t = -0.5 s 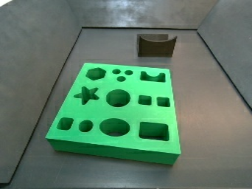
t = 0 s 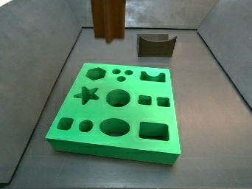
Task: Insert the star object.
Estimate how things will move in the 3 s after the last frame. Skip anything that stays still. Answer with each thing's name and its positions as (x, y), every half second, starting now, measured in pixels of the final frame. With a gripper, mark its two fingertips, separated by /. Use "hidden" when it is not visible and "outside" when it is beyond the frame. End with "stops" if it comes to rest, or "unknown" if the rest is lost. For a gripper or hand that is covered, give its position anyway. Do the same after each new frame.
brown star peg: (109, 12) (95, 45) (84, 72) (85, 76) (87, 80) (86, 82) (84, 86)
robot gripper: outside outside (72, 65)/(96, 69) (73, 68)/(98, 72) (75, 72)/(100, 74) (74, 71)/(98, 77) (74, 75)/(97, 83)

